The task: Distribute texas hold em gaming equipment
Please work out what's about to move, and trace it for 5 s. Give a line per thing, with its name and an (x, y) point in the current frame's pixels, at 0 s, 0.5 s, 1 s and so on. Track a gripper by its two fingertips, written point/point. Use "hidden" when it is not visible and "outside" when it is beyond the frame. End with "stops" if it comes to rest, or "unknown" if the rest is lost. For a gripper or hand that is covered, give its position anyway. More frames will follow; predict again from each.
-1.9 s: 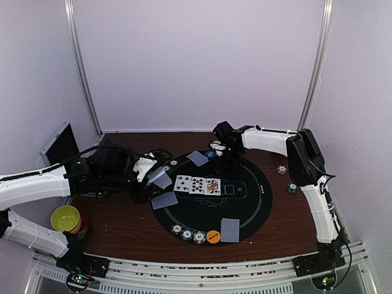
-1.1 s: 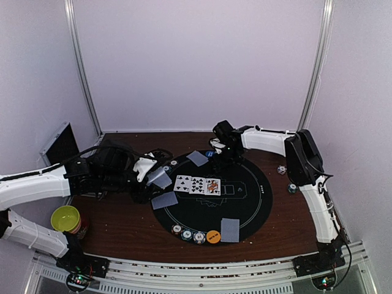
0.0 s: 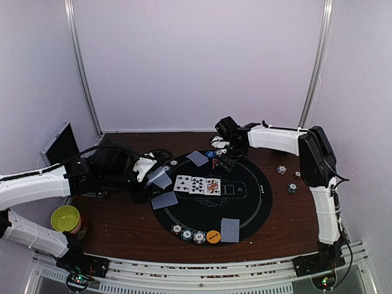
right gripper: (219, 165)/(229, 171) (211, 171)/(222, 177) (206, 169)/(218, 176) (204, 168)/(215, 174) (203, 168)/(215, 174) (206, 147)/(217, 156) (197, 146)/(205, 152) (175, 164)/(179, 170) (164, 173)/(167, 180) (159, 176)/(159, 183) (160, 176)/(161, 182)

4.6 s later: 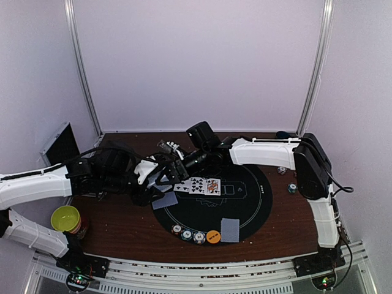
blue-backed playing card: (162, 181) (163, 182) (164, 182) (166, 181) (186, 172) (215, 177) (228, 186) stops
right gripper: (157, 176)/(158, 183) (161, 176)/(162, 182) (164, 176)/(166, 180) (169, 175)/(171, 178) (190, 164)/(192, 167) (218, 169)/(220, 172) (229, 179)/(232, 181) (229, 179)/(232, 181) (229, 180)/(232, 181) (227, 181)/(231, 182) (226, 175)/(231, 176)

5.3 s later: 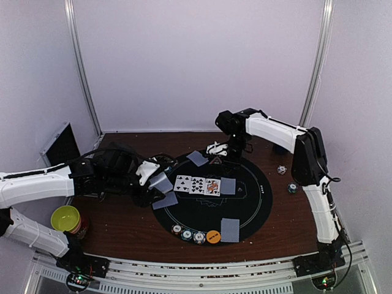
blue-backed playing card: (160, 183) (160, 183) (160, 183) (160, 183) (160, 183) (160, 183) (161, 182) (162, 182) (172, 177) (183, 171) (203, 167)
right gripper: (227, 162)/(236, 164) (218, 146)/(232, 153) (198, 151)/(204, 156) (168, 166)/(173, 172) (164, 170)/(167, 176) (160, 174)/(162, 180) (158, 177)/(160, 183) (161, 178)/(162, 181) (174, 171)/(176, 174) (188, 165)/(190, 168) (210, 159)/(212, 162)

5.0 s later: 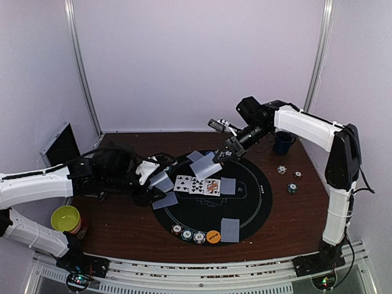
blue-backed card deck: (161, 183) (161, 183) (161, 183) (161, 183) (161, 183) (161, 183) (161, 183) (161, 183) (173, 180) (189, 177) (204, 174)
blue-backed playing card: (206, 167) (241, 181) (250, 189) (249, 188) (247, 188) (245, 188) stops
left gripper: (157, 181)/(166, 195) (157, 181)/(166, 195) (157, 181)/(166, 195) (157, 181)/(166, 195) (157, 181)/(166, 195) (157, 181)/(166, 195) (157, 181)/(166, 195) (157, 181)/(166, 195) (169, 179)/(177, 192) (185, 176)/(191, 188) (201, 172)/(206, 184)
right gripper: (213, 159)/(215, 162) (246, 173)/(248, 175) (252, 181)/(255, 182) (251, 179)/(254, 181) (248, 180)/(251, 181) (245, 180)/(248, 181) (243, 180)/(247, 181) (240, 180)/(247, 181) (250, 175)/(259, 178) (265, 169)/(275, 175) (279, 162)/(290, 171)

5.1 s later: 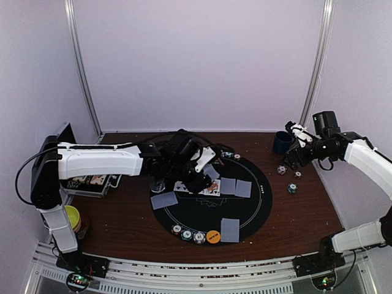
blue-backed card deck: (209, 173) (234, 177) (246, 186) (249, 188) (250, 188) (253, 187) (262, 182) (270, 178) (273, 179) (274, 183) (274, 184)
left gripper: (205, 171)/(210, 183) (230, 175)/(234, 186) (242, 184)/(245, 195) (245, 186)/(247, 197) (245, 186)/(247, 197) (241, 186)/(244, 197) (225, 183)/(230, 195) (205, 181)/(209, 195) (164, 181)/(155, 200) (153, 184)/(144, 203) (149, 181)/(140, 201)
right gripper: (284, 160)/(295, 170) (276, 169)/(280, 173) (265, 168)/(270, 175) (254, 169)/(259, 175) (249, 179)/(252, 185) (248, 185)/(250, 191) (260, 180)/(262, 184) (271, 176)/(272, 179) (274, 177)/(275, 180) (274, 179)/(276, 183) (280, 167)/(285, 173)

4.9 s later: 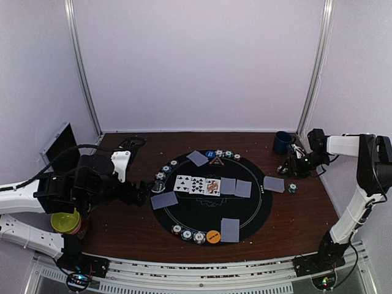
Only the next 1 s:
left gripper: (151, 184)/(141, 203) (134, 165)/(128, 187) (108, 154)/(104, 175)
right gripper: (278, 170)/(283, 176) (290, 147)/(300, 155) (320, 141)/(328, 165)

